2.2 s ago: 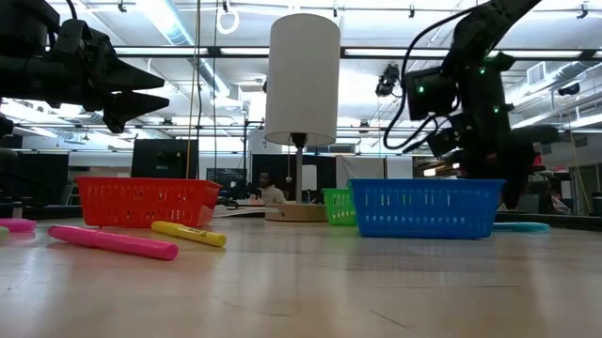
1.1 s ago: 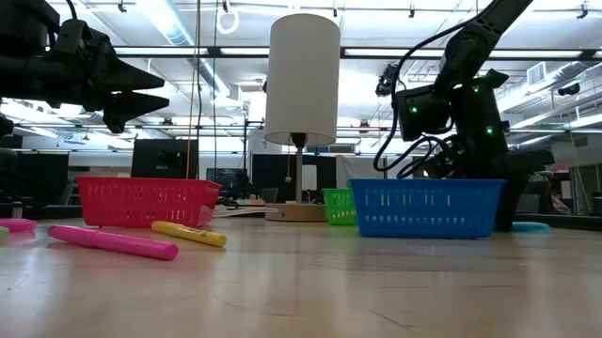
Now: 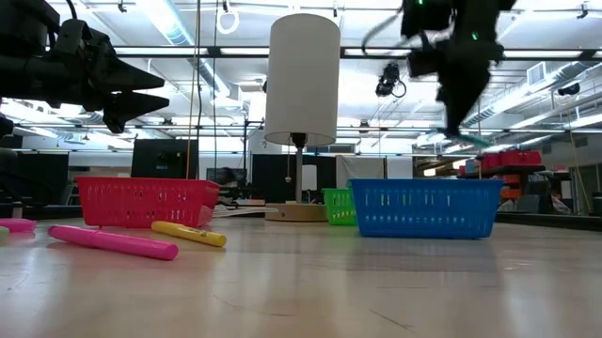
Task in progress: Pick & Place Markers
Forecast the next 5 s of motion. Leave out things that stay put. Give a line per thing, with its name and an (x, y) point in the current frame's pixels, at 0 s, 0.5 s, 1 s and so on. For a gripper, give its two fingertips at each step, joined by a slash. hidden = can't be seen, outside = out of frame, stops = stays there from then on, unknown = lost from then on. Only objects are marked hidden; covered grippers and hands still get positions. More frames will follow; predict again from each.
teal marker: (463, 137) (387, 27) hidden hidden hidden hidden hidden hidden hidden hidden (261, 23)
robot's left gripper: (169, 103)/(164, 85) (169, 103)/(164, 85) (169, 102)/(164, 85) (169, 100)/(164, 80) (173, 38)/(162, 11) outside outside outside outside outside outside
robot's right gripper: (450, 134)/(449, 134) (379, 22)/(379, 23) outside outside outside outside outside outside outside outside outside

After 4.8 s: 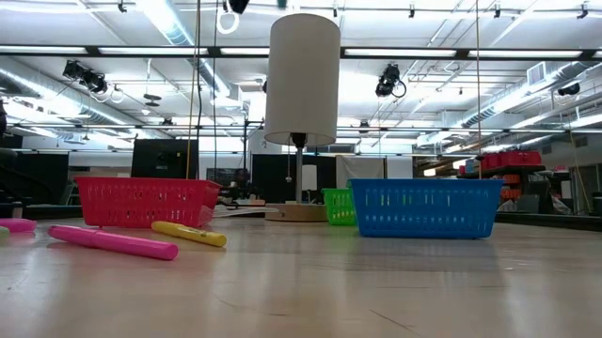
teal marker: (282, 1) (229, 56) (190, 106) (162, 145) hidden hidden hidden hidden hidden hidden hidden
robot's left gripper: outside (253, 37)/(253, 35) (199, 98)/(198, 97) (192, 151)/(190, 151) (175, 189)/(174, 189) (178, 190)/(172, 190) (175, 178)/(169, 177) (199, 135)/(178, 130) (145, 123)/(115, 119) (40, 96)/outside outside

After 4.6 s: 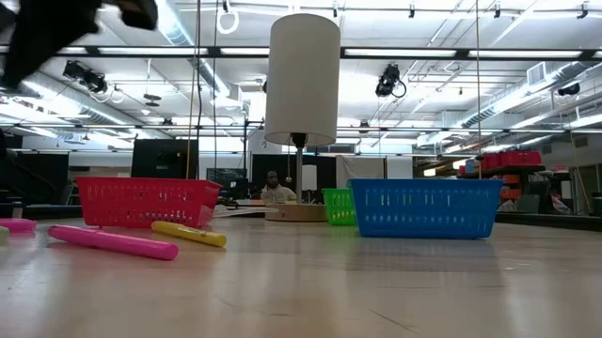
purple marker: hidden hidden hidden hidden hidden hidden hidden hidden hidden (78, 43) (146, 106)
robot's left gripper: (4, 86)/outside outside outside outside outside outside outside outside outside (92, 51)/(84, 47) (155, 110)/(152, 109)

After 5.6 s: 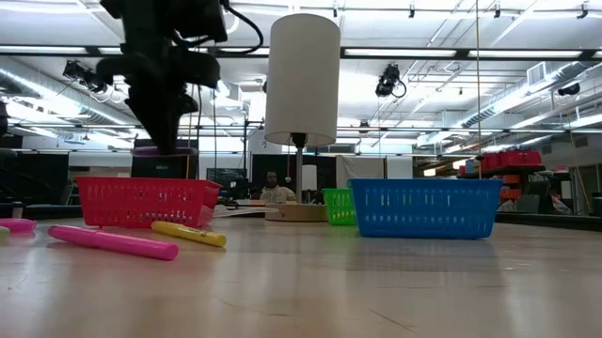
purple marker: (163, 151) (174, 170) hidden hidden hidden hidden hidden hidden hidden hidden hidden
robot's left gripper: (172, 153)/(170, 152) (182, 170)/(181, 169) (178, 193)/(177, 193) (179, 194)/(172, 194) (191, 173)/(186, 171) (205, 113)/(195, 105) (170, 83)/(144, 66) (162, 131)/(125, 116) (144, 204)/(97, 199) (129, 256)/(76, 262) (121, 260)/(100, 263)

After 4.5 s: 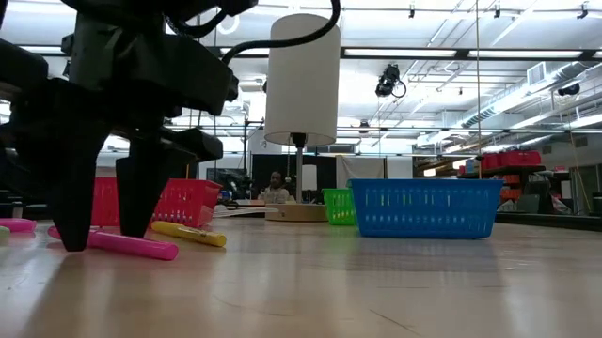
pink marker: (113, 242) (117, 241) (115, 212) (100, 122) (165, 52) (252, 4) hidden hidden hidden hidden hidden
robot's left gripper: (129, 256)/(76, 262) (121, 260)/(100, 263) (113, 240)/(108, 240) (109, 125)/(104, 124) (182, 50)/(179, 49) outside/(260, 0) outside outside outside outside outside

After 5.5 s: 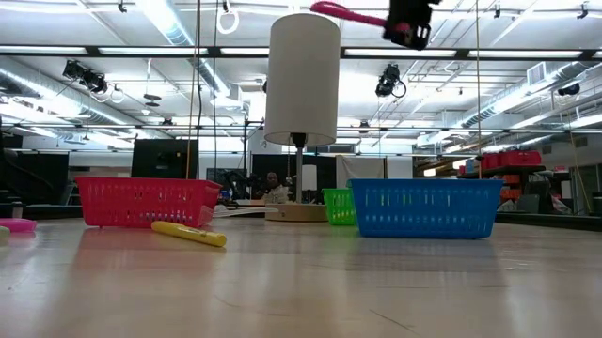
pink marker: (360, 18) (393, 58) (368, 95) (353, 146) (357, 172) hidden hidden hidden hidden hidden hidden
robot's left gripper: outside outside outside outside outside outside outside outside outside (247, 24)/(229, 18) (240, 84)/(216, 77)
robot's right gripper: (386, 30)/(386, 32) (425, 75)/(424, 76) (406, 114)/(406, 114) (382, 153)/(381, 153) (387, 177)/(386, 176) (402, 192)/(400, 192) (404, 191)/(395, 186) (384, 143)/(382, 144) (379, 58)/(381, 71) (365, 9)/(366, 27) (369, 20)/(370, 35)

